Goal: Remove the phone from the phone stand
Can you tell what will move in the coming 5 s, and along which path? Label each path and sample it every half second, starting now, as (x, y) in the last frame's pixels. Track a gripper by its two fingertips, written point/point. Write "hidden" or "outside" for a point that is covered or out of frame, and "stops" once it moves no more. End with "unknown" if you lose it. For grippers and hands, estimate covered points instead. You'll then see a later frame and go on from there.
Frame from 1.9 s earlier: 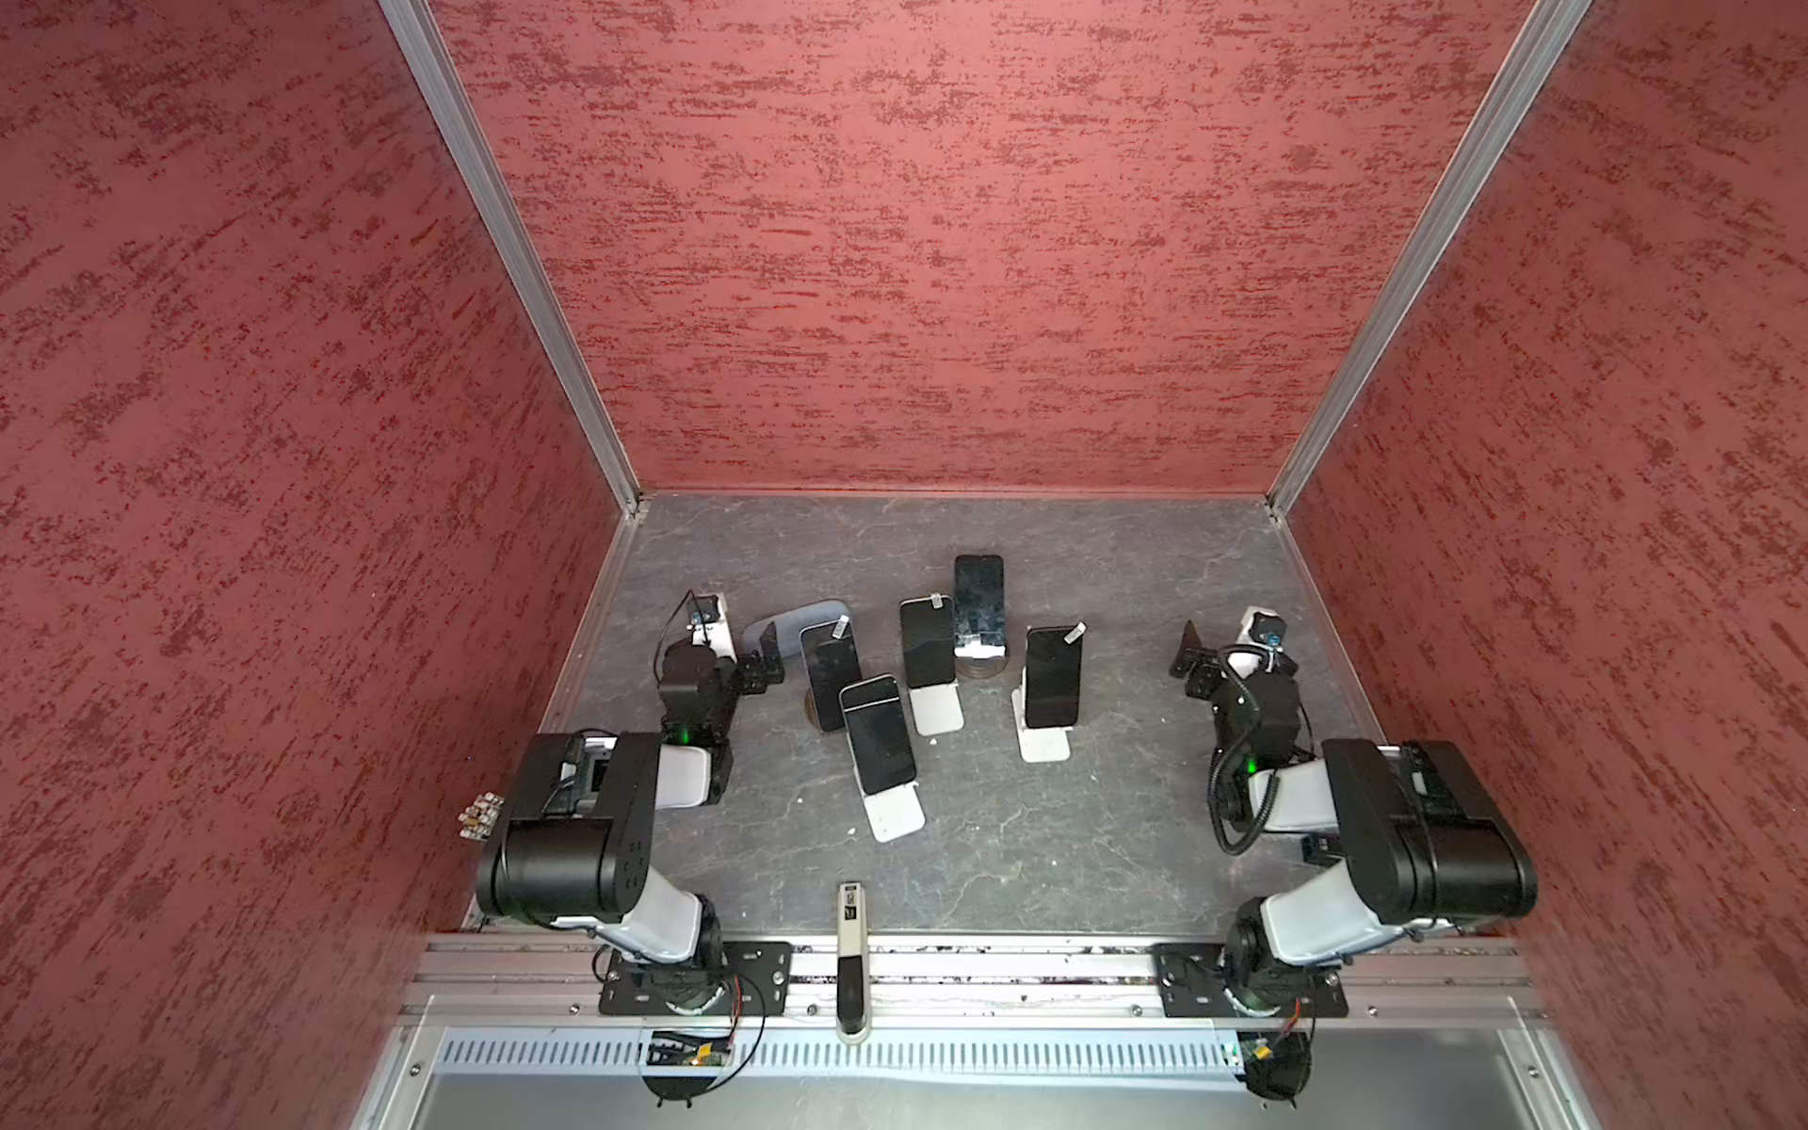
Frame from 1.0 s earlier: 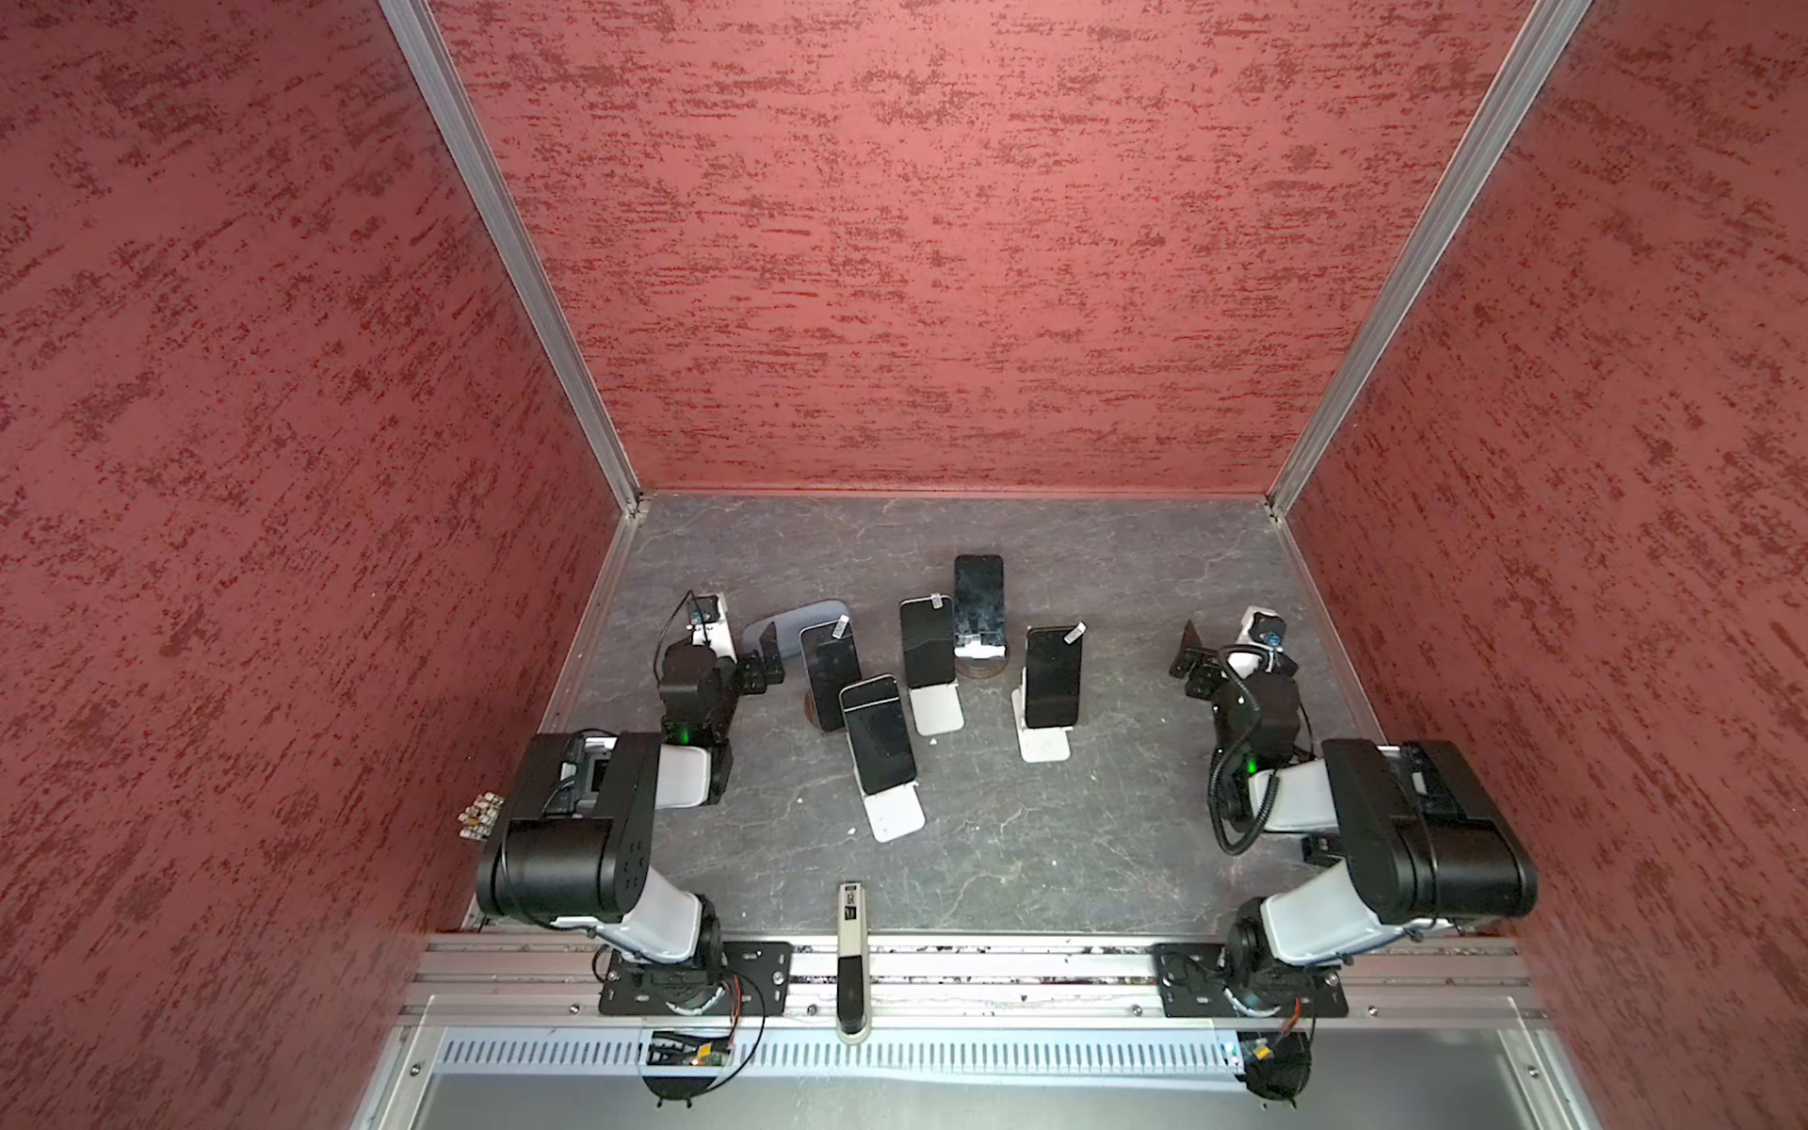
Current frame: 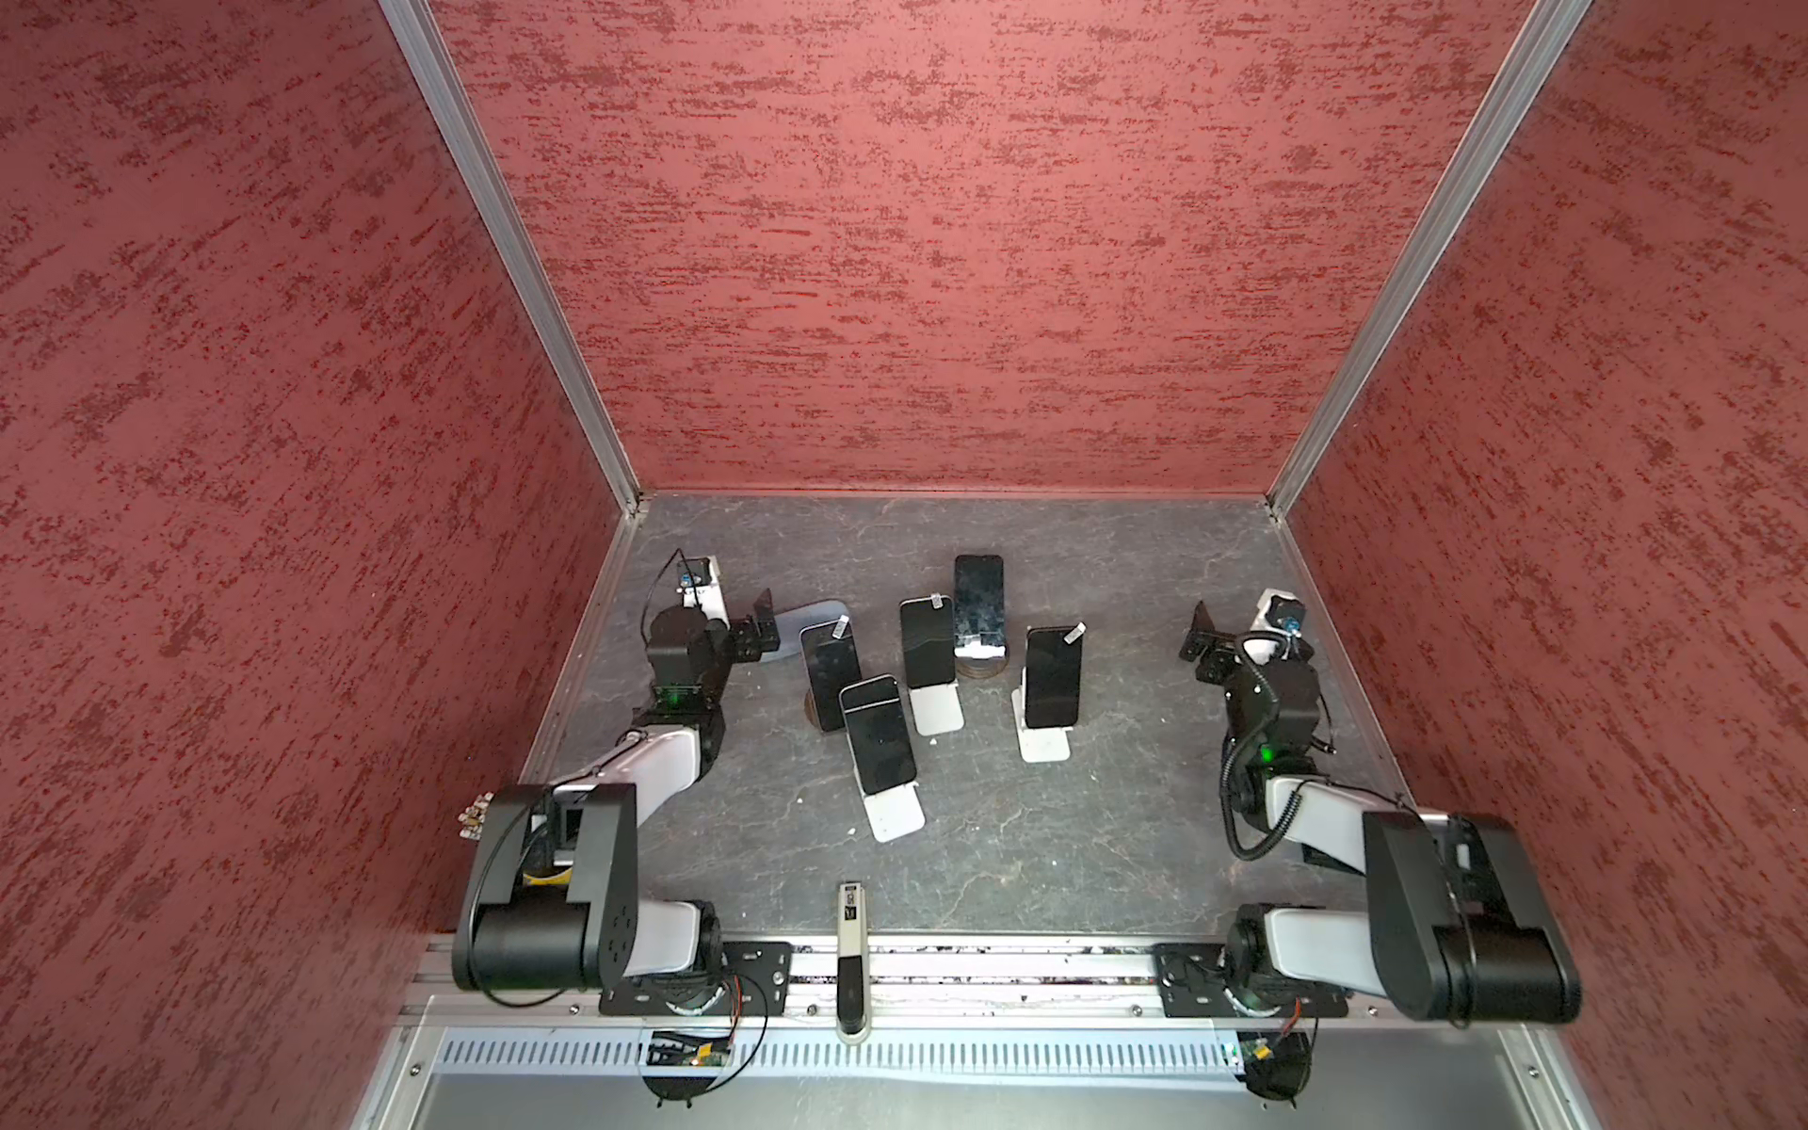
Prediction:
robot's left gripper: (699, 598)/(767, 593) (678, 617)/(750, 598) (733, 633)/(806, 620) (797, 640)/(871, 639) (843, 639)/(917, 647) (856, 641)/(931, 652) (858, 640)/(932, 652) (862, 634)/(936, 648) stops
robot's right gripper: (1204, 604)/(1276, 619) (1226, 579)/(1295, 608) (1178, 591)/(1247, 615) (1096, 629)/(1160, 636) (1043, 693)/(1104, 684) (1035, 693)/(1099, 686) (1027, 674)/(1093, 668) (1020, 658)/(1087, 655) (1024, 655)/(1079, 655) (1026, 656)/(1075, 656) (1040, 650)/(1091, 651)

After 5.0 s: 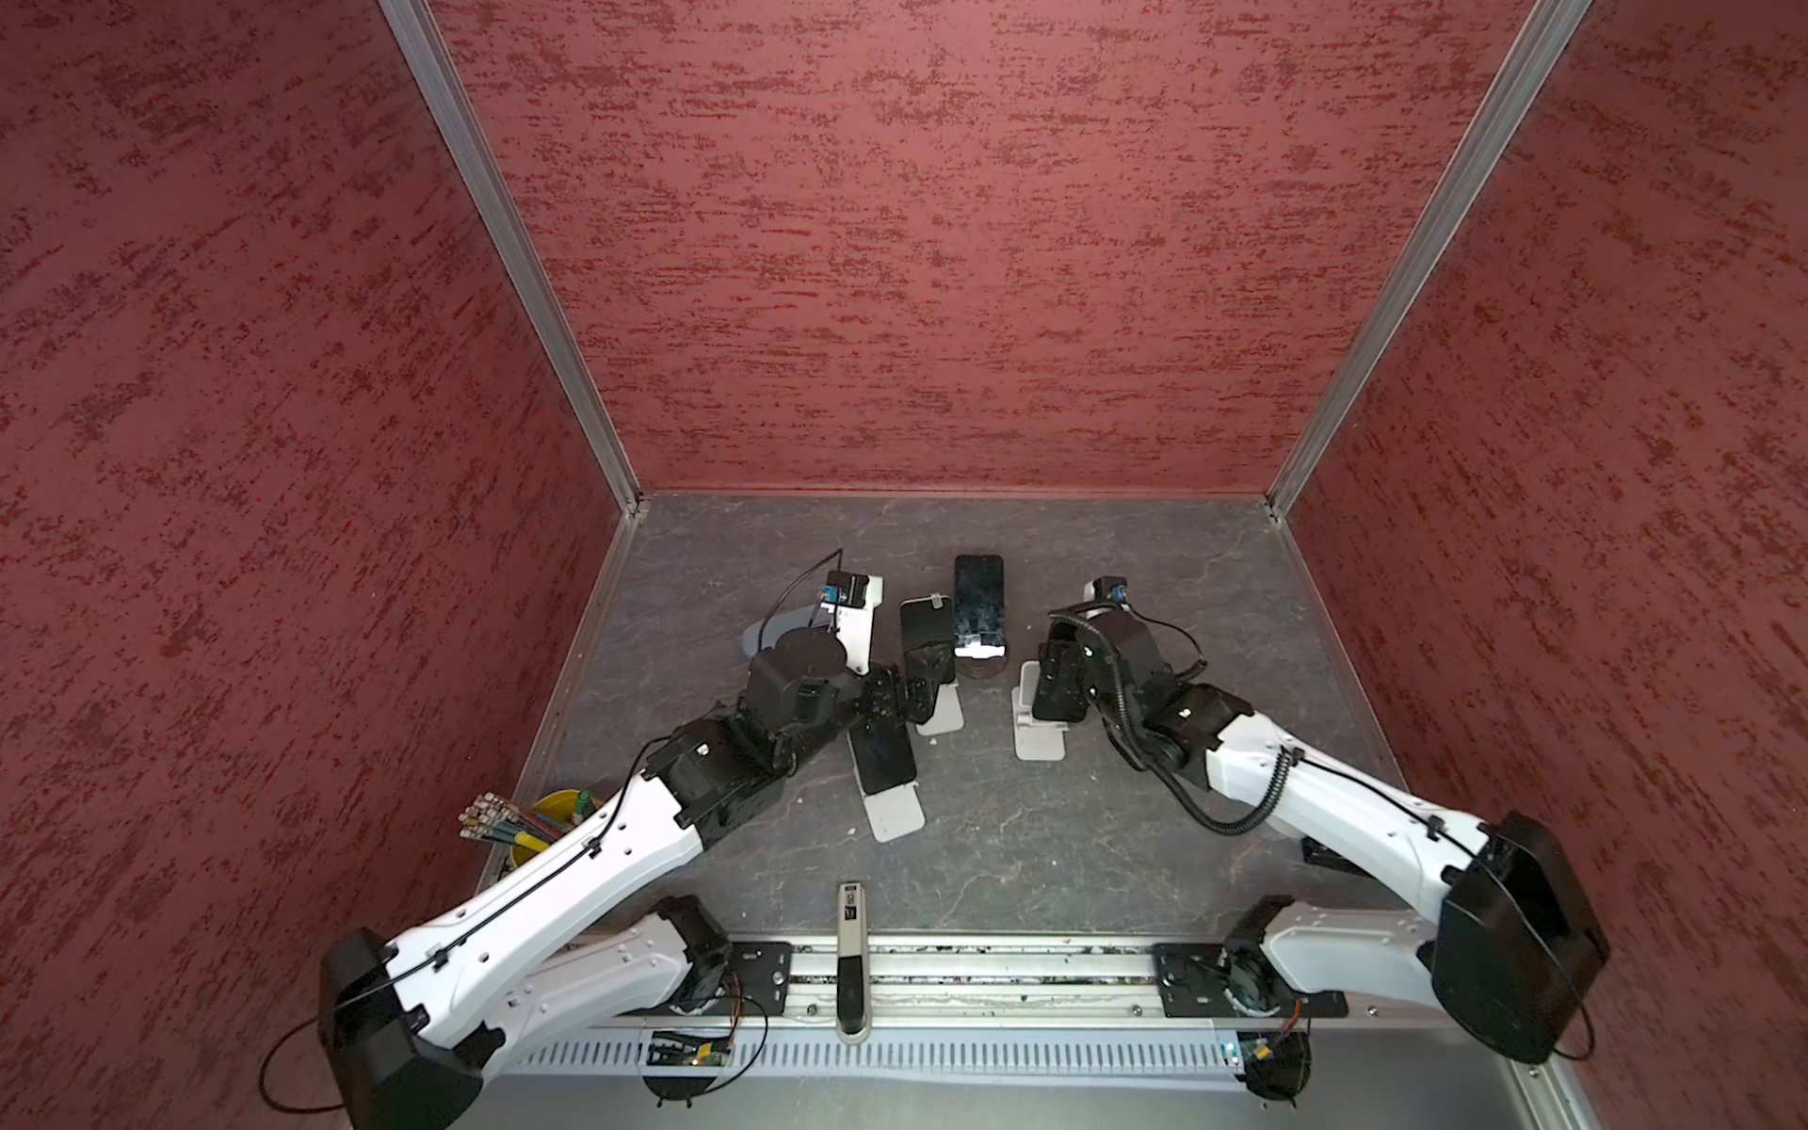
black phone with sticker: (1062, 670) (1101, 680) (1120, 694) (1122, 698) (1096, 667) (1093, 658) (1090, 651) stops
robot's right gripper: (1040, 650)/(1091, 651) (1080, 654)/(1135, 654) (1108, 669)/(1161, 671) (1096, 674)/(1145, 674) (1073, 645)/(1119, 643) (1067, 636)/(1112, 635) (1064, 634)/(1108, 634) (1063, 626)/(1107, 625) stops

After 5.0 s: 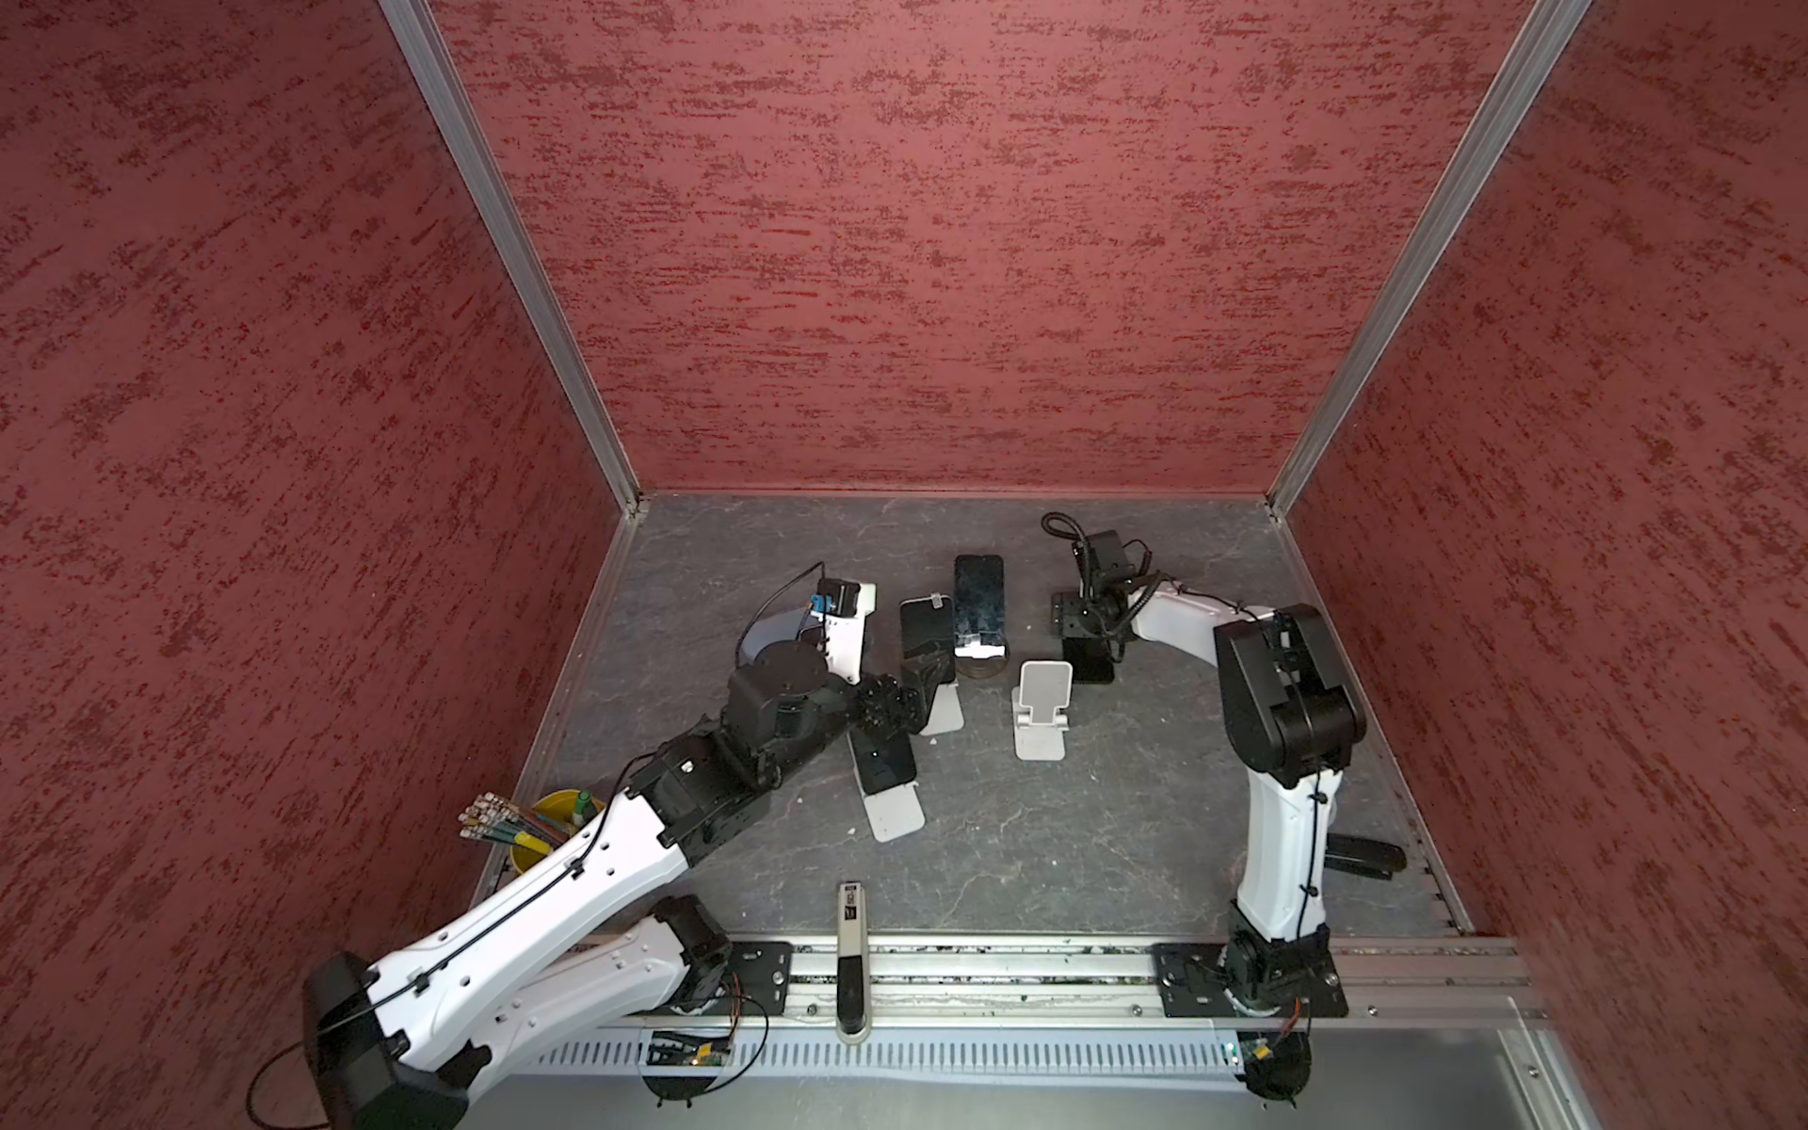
robot's left gripper: (876, 636)/(946, 658) (875, 638)/(944, 660) (866, 640)/(936, 661) (849, 660)/(920, 680) (858, 664)/(928, 686) (870, 657)/(939, 678) (873, 659)/(941, 680) (878, 654)/(946, 675) stops
robot's right gripper: (1062, 620)/(1110, 620) (1058, 619)/(1116, 619) (1064, 599)/(1124, 601) (1074, 587)/(1137, 592) (1048, 632)/(1113, 626) (1030, 659)/(1097, 652) (1006, 672)/(1072, 664) (1001, 685)/(1066, 676) (1008, 681)/(1075, 671) stops

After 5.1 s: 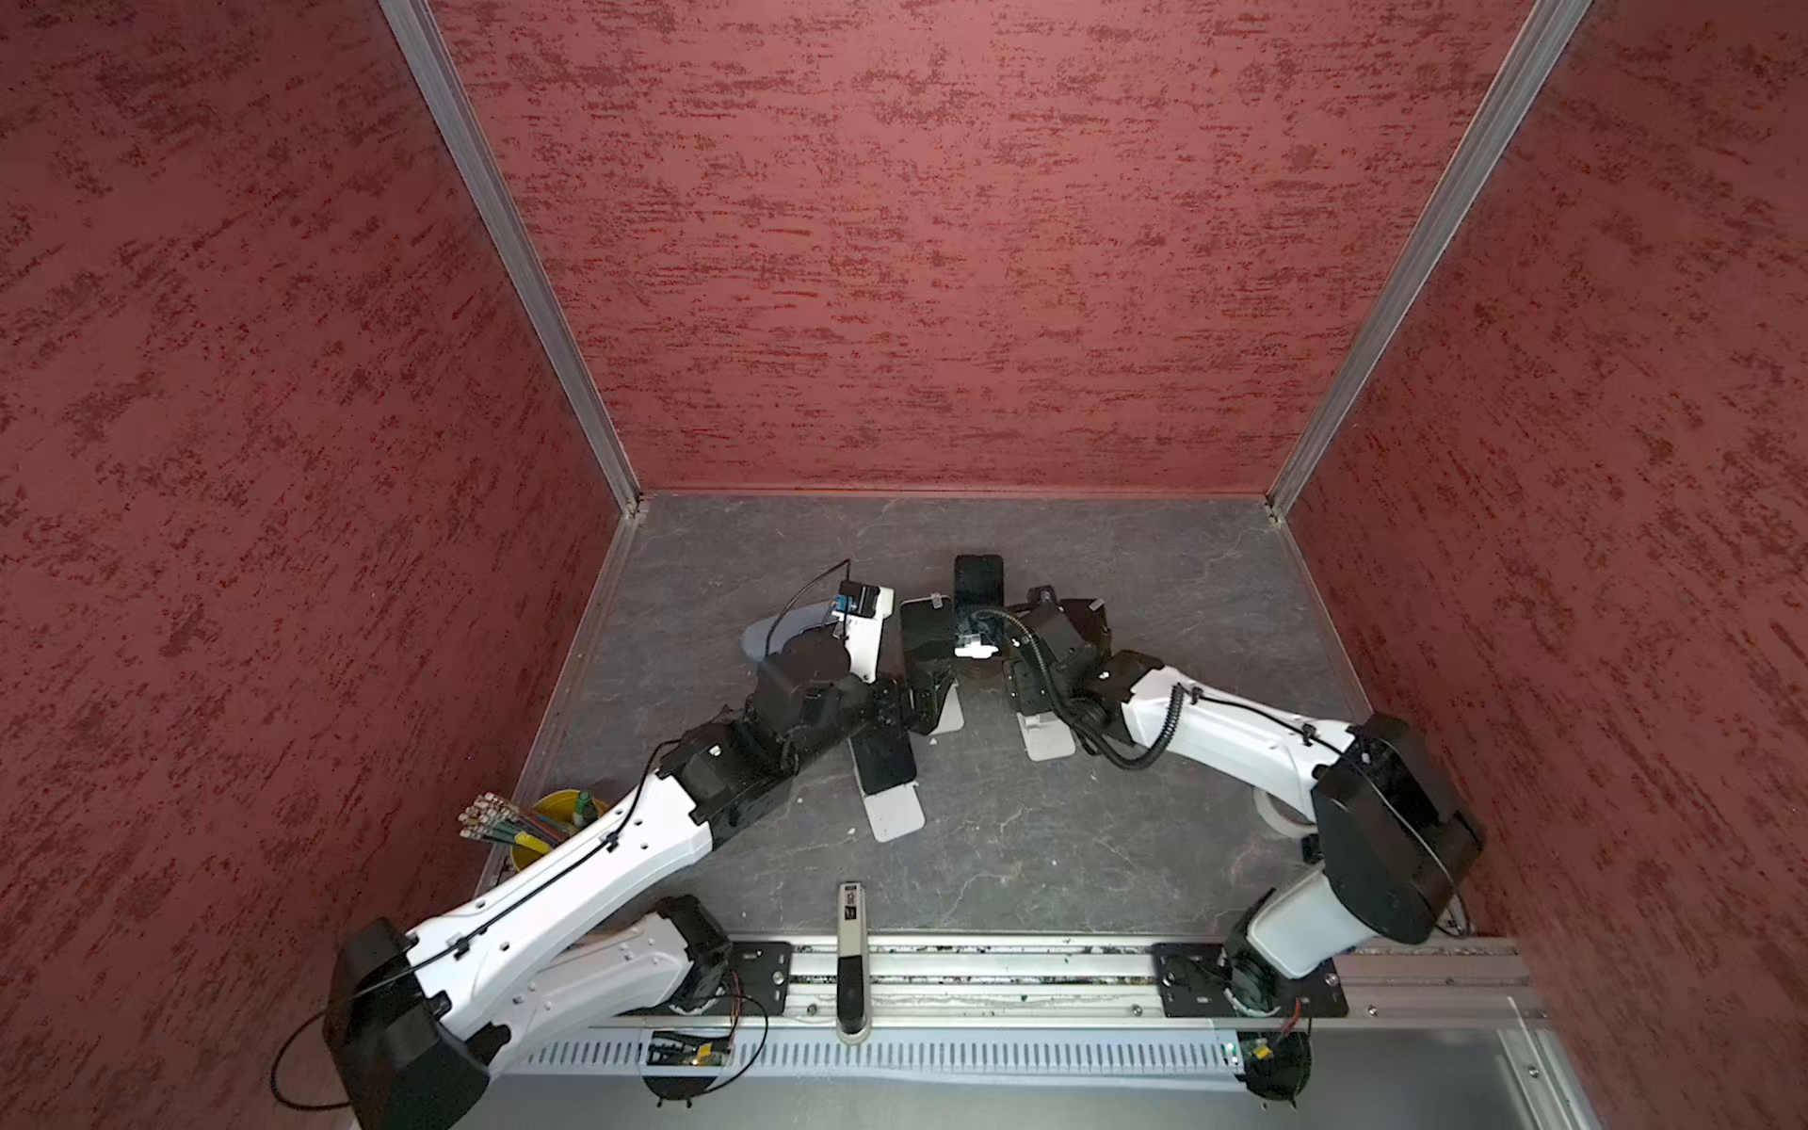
white phone stand: (1040, 709) (1044, 707) (1075, 692) (1126, 656) (1155, 615) (1151, 590) (1141, 565) stops
robot's left gripper: (888, 645)/(955, 665) (888, 646)/(956, 665) (889, 646)/(956, 666) (892, 652)/(959, 673) (894, 651)/(959, 673) (887, 648)/(954, 666) (873, 647)/(941, 661) (865, 647)/(935, 659) (862, 648)/(932, 659) (847, 651)/(917, 657) (837, 667)/(909, 669)
robot's right gripper: (1016, 675)/(1067, 664) (1021, 675)/(1065, 665) (1057, 650)/(1104, 645) (1122, 603)/(1169, 604) (1150, 571)/(1195, 576) (1145, 553)/(1187, 556) (1136, 531)/(1176, 531) (1133, 528)/(1173, 528) (1128, 527)/(1173, 530) (1133, 514)/(1187, 519) (1099, 538)/(1157, 540)

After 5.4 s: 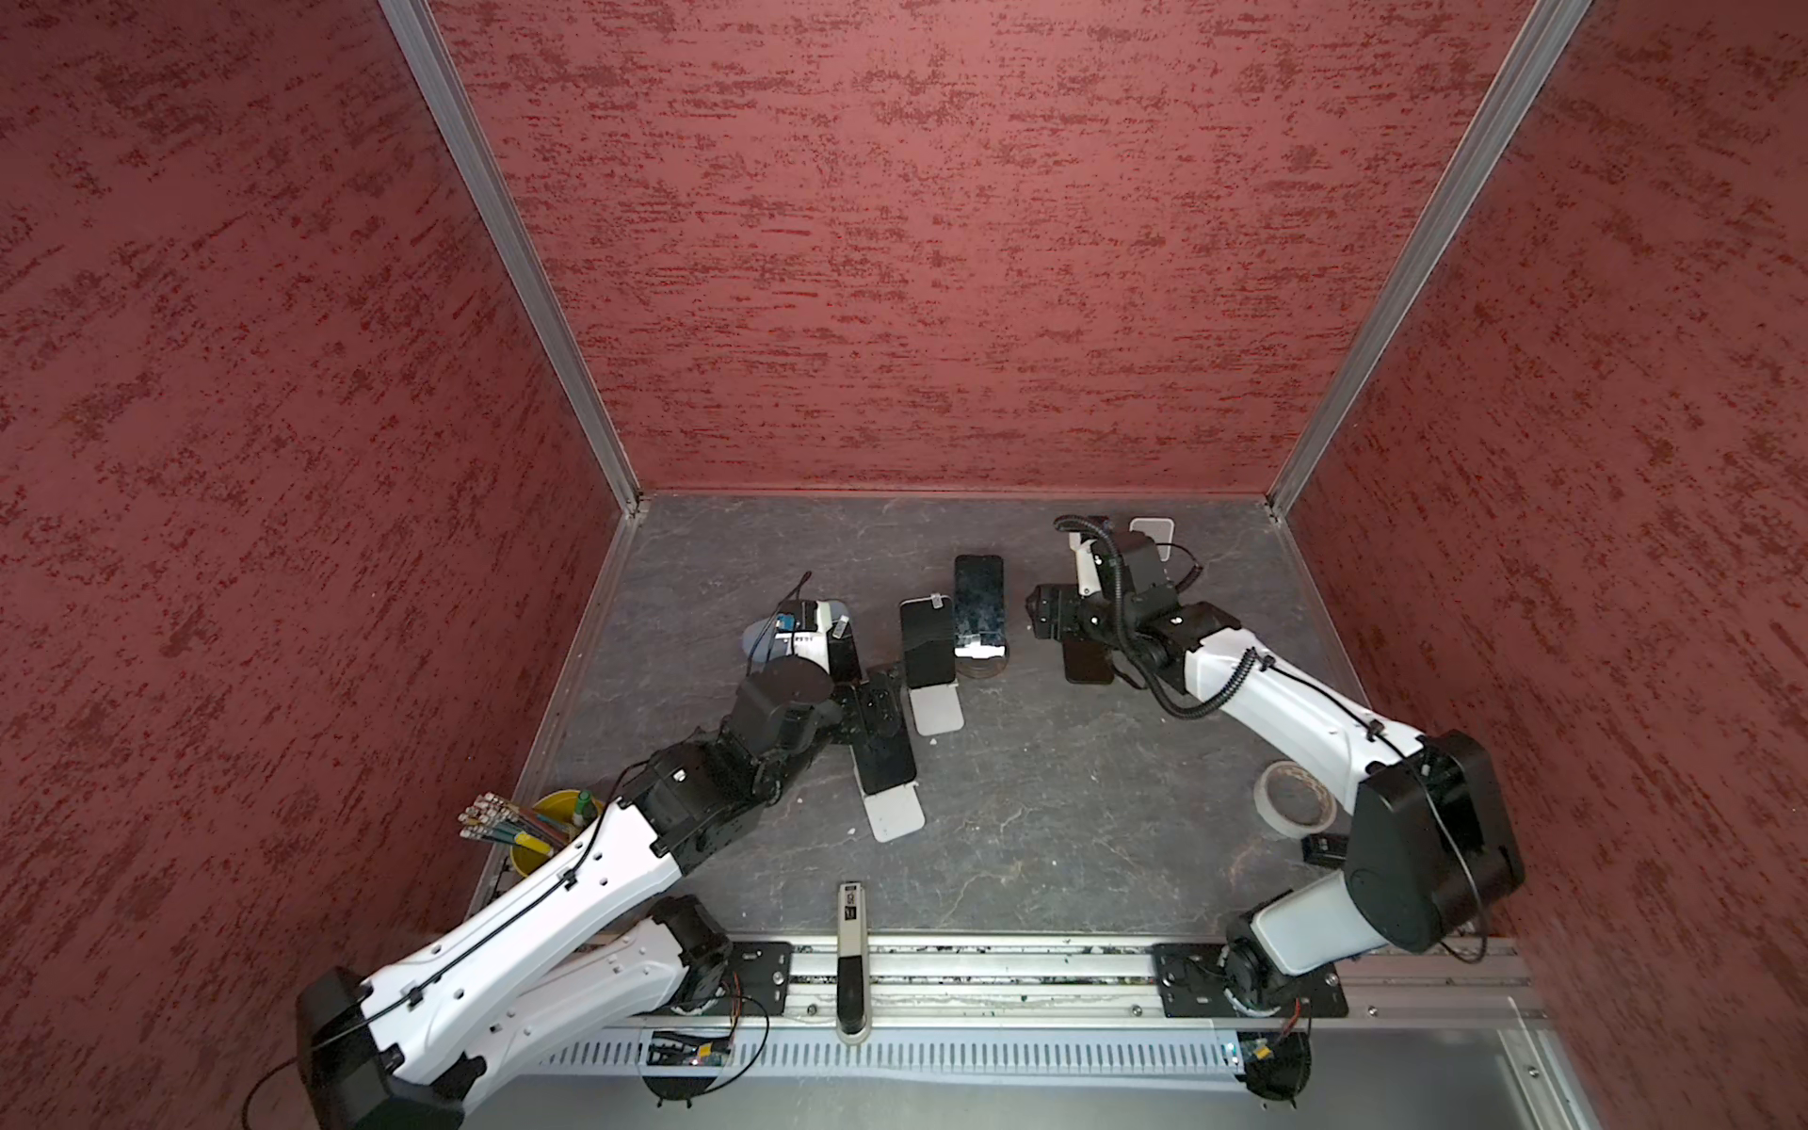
black phone with silver edge: (879, 734) (879, 734) (879, 734) (879, 734) (879, 734) (879, 734) (879, 734) (879, 734) (880, 734) (944, 709) (1026, 678)
robot's left gripper: (827, 669)/(900, 668) (817, 677)/(891, 676) (797, 671)/(874, 672) (778, 695)/(854, 691) (768, 709)/(839, 713) (778, 715)/(845, 730) (769, 716)/(836, 730) (769, 716)/(836, 730) (774, 716)/(841, 730) (797, 713)/(863, 729) (826, 704)/(892, 719)
robot's right gripper: (1030, 601)/(1086, 598) (979, 657)/(1033, 641) (923, 718)/(981, 682) (884, 745)/(944, 704) (846, 727)/(907, 688) (839, 721)/(900, 684) (842, 714)/(901, 683) (838, 709)/(894, 683) (843, 706)/(891, 684) (873, 691)/(923, 668) (991, 643)/(1041, 633)

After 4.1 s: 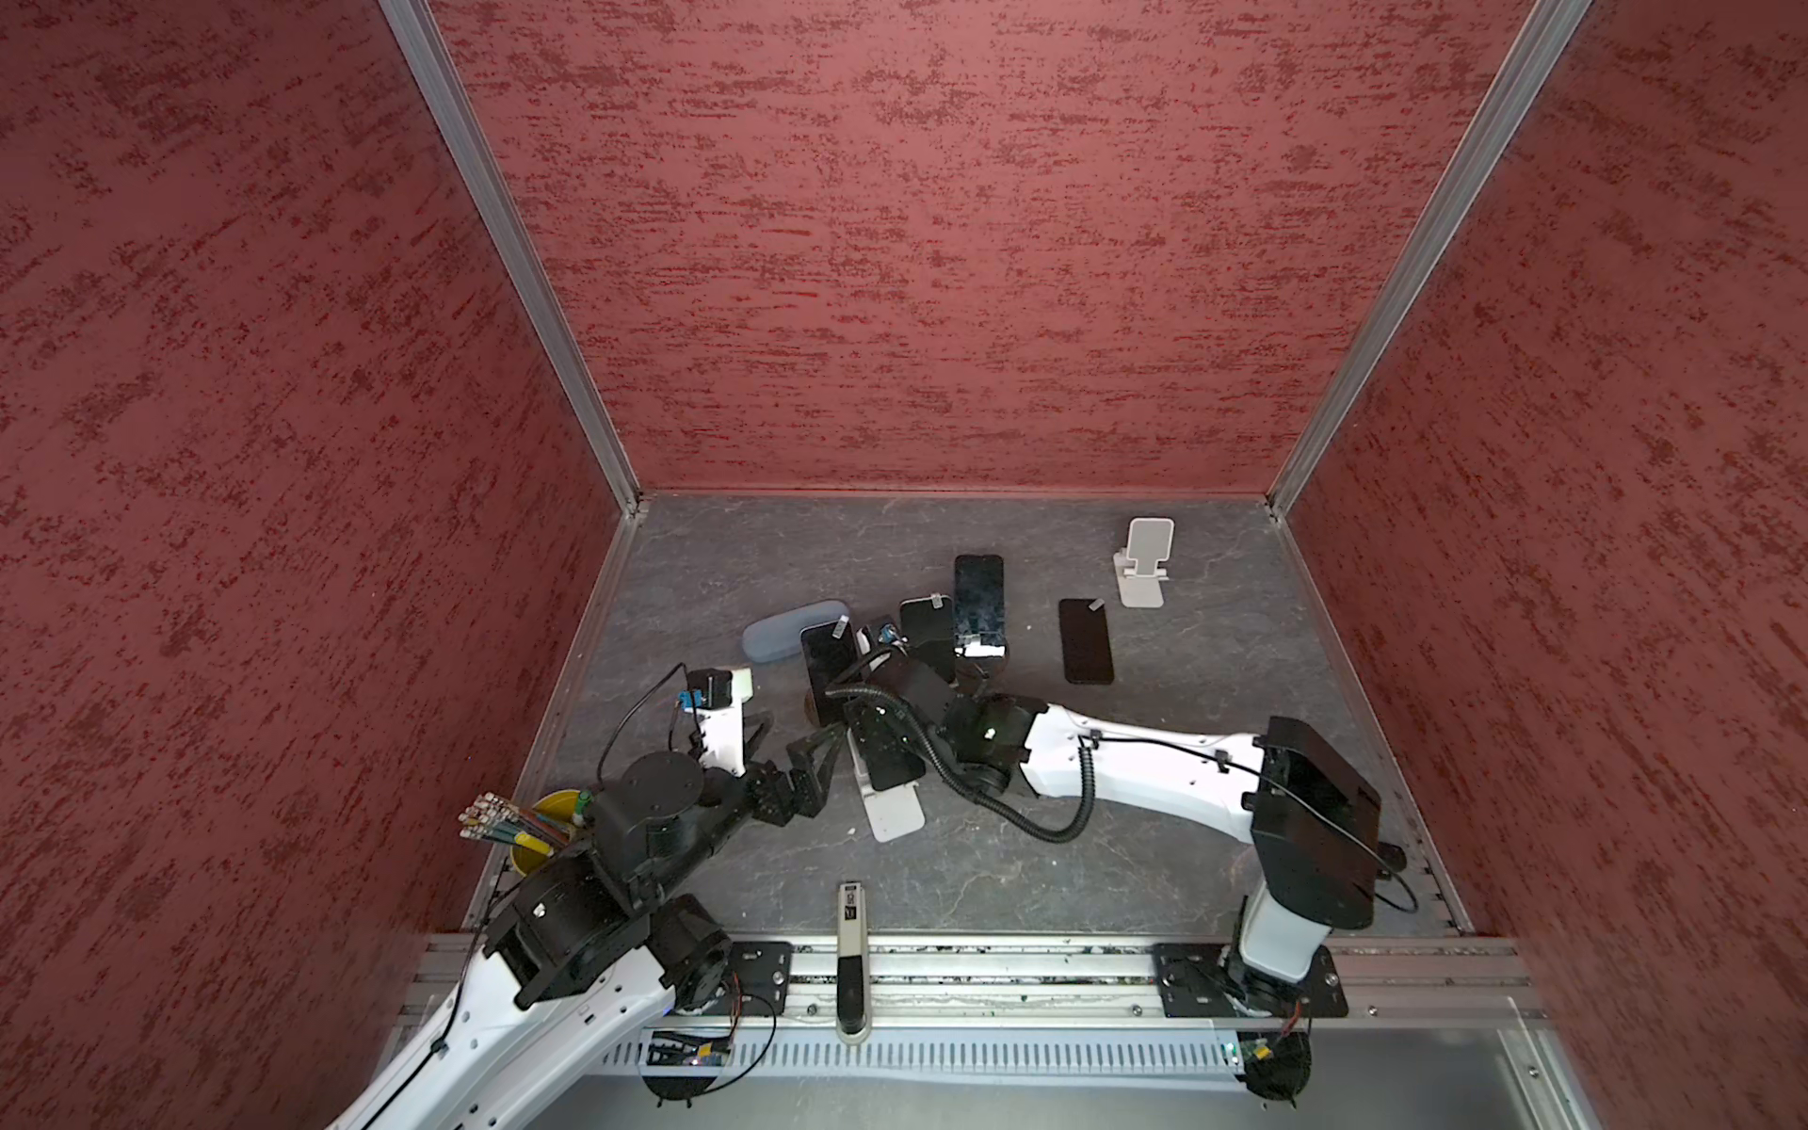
black phone with silver edge: (884, 732) (966, 701) (1048, 670) (1078, 691) (1107, 712) (1105, 737) stops
robot's left gripper: (776, 716)/(844, 730) (805, 711)/(872, 727) (829, 700)/(894, 715) stops
robot's right gripper: (849, 706)/(897, 682) (898, 685)/(947, 664) (1021, 635)/(1071, 628) (1072, 638)/(1121, 636) (1081, 677)/(1128, 675) (1076, 699)/(1122, 698) (1077, 709)/(1122, 710) (1077, 714)/(1122, 715) (1076, 709)/(1121, 711) stops

